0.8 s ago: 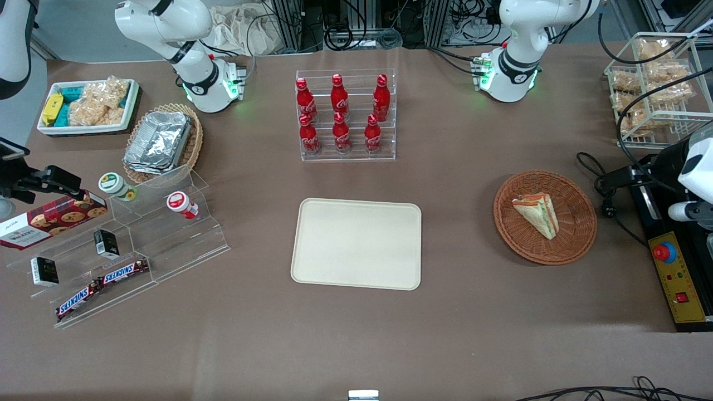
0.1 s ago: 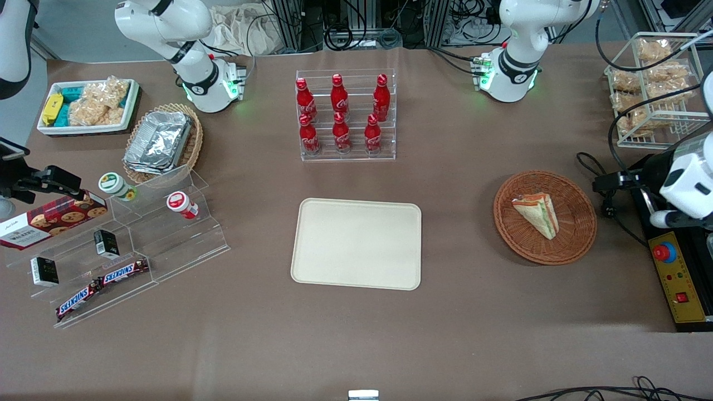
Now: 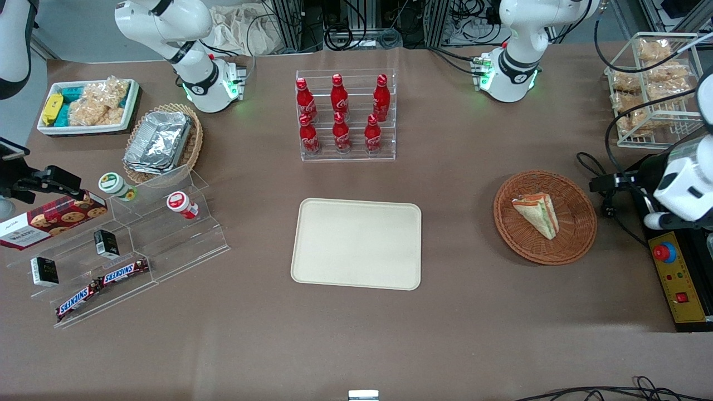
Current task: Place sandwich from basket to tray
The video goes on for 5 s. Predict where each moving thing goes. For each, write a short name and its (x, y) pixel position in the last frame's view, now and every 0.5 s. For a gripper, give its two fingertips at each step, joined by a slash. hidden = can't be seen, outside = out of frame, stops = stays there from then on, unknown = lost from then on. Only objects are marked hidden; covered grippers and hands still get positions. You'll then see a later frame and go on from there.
triangular sandwich: (538, 213) (538, 213) (538, 213) (538, 213) (538, 213) (544, 209) (550, 205) (550, 201) (506, 206) (447, 221) hidden
gripper: (591, 190)/(629, 187) (570, 206)/(602, 197) (556, 217)/(582, 203) (544, 217)/(567, 202) (538, 220)/(559, 205) (537, 219)/(550, 209) (542, 209)/(548, 205) (554, 202)/(563, 198) (503, 196)/(513, 195) (436, 214)/(446, 215) (408, 232)/(416, 233)

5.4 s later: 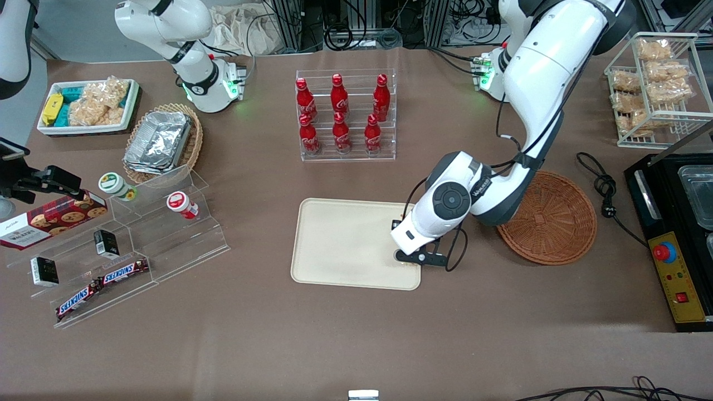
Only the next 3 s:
gripper: (406, 237)/(413, 238) (396, 236)/(409, 237) (395, 232)/(425, 231) (450, 207)/(487, 207) (527, 188)/(569, 182) (542, 183)/(585, 178) (575, 181)/(619, 176)

